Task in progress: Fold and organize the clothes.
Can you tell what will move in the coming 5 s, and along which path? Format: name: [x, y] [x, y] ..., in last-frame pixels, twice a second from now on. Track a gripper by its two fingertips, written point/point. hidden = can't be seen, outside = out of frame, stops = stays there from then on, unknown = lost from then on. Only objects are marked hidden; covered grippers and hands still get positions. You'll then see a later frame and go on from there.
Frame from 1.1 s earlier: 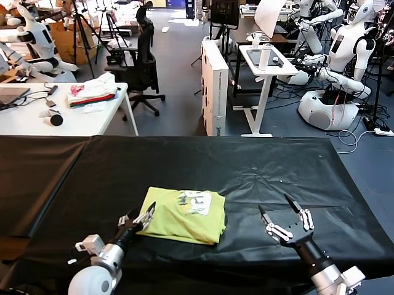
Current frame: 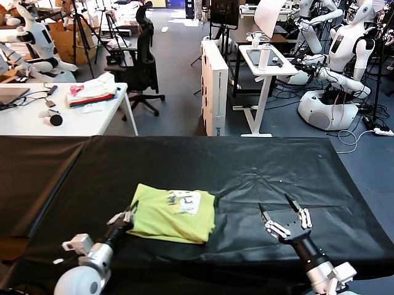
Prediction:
lime green t-shirt: [173, 214] [151, 205] [128, 196] [126, 196] [155, 209] [166, 214] [168, 213] [182, 210] [210, 204] [212, 204] [214, 204]
robot's left gripper: [140, 201]/[143, 201] [100, 193]/[103, 192] [62, 167]/[65, 167] [156, 190]/[158, 189] [195, 207]/[216, 206] [167, 194]/[188, 193] [148, 190]/[169, 186] [128, 188]/[149, 182] [126, 189]/[146, 183] [123, 190]/[144, 186] [106, 201]/[133, 204]
robot's right gripper: [282, 194]/[256, 203] [278, 195]/[253, 204] [279, 197]/[254, 205] [279, 203]/[253, 210] [263, 215]/[239, 222] [232, 220]/[212, 222] [209, 218]/[191, 221] [212, 212]/[210, 212] [243, 202]/[241, 202] [269, 181]/[247, 191] [319, 193]/[288, 197]

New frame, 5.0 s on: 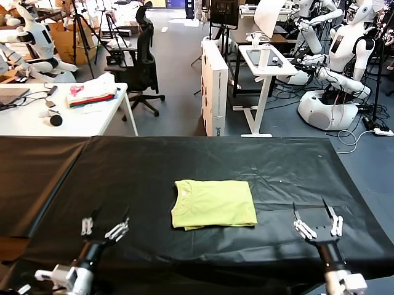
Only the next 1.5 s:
robot's left gripper: [106, 201]/[133, 204] [86, 228]/[114, 231] [89, 238]/[117, 242] [89, 237]/[117, 241]
robot's right gripper: [319, 193]/[288, 197] [324, 230]/[292, 231] [325, 235]/[293, 236] [322, 237]/[290, 238]

